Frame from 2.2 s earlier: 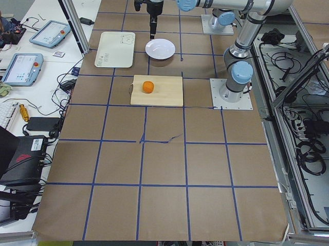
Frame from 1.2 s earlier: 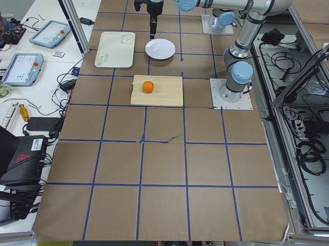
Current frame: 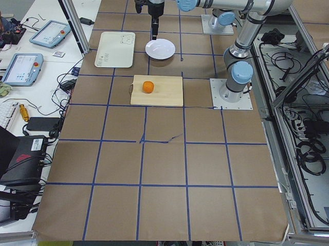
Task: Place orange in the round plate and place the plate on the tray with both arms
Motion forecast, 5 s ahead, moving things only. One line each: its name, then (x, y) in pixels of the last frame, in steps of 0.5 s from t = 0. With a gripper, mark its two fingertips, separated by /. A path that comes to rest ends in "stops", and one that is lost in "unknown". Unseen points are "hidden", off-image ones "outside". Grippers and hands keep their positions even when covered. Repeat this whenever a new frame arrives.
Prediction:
orange: (148, 87) (148, 87) (148, 87) (147, 86) (146, 86) (149, 67) (152, 48) (157, 48) (161, 48) stops
right gripper: (154, 40)/(155, 35) (152, 60)/(152, 55) (149, 80)/(149, 74) (147, 90)/(147, 84) (146, 91)/(146, 84) (150, 71)/(149, 65) (155, 51)/(151, 46) (154, 46)/(152, 41) (153, 41)/(152, 36) (153, 38)/(153, 34) (153, 37)/(153, 33)

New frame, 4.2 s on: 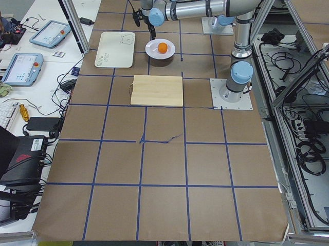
orange: (162, 48) (162, 48) (162, 48) (162, 48) (162, 48) (162, 48) (163, 49) (163, 49) (158, 48) (152, 45) (142, 45)
white round plate: (160, 49) (160, 49) (160, 49) (160, 49) (160, 49) (160, 49) (160, 49) (160, 50) (155, 47) (149, 43) (141, 42)
left gripper: outside outside outside (161, 42)/(161, 37) (160, 43)/(161, 38) (159, 44)/(160, 39) (160, 43)/(161, 40) (162, 43)/(162, 41) (158, 41)/(158, 39) (152, 38)/(152, 37) (144, 38)/(144, 36)

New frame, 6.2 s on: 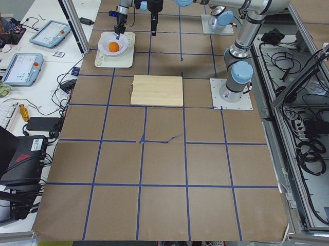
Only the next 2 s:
left gripper: (118, 39)/(118, 37) (122, 24)/(122, 21) (124, 14)/(125, 11) outside outside

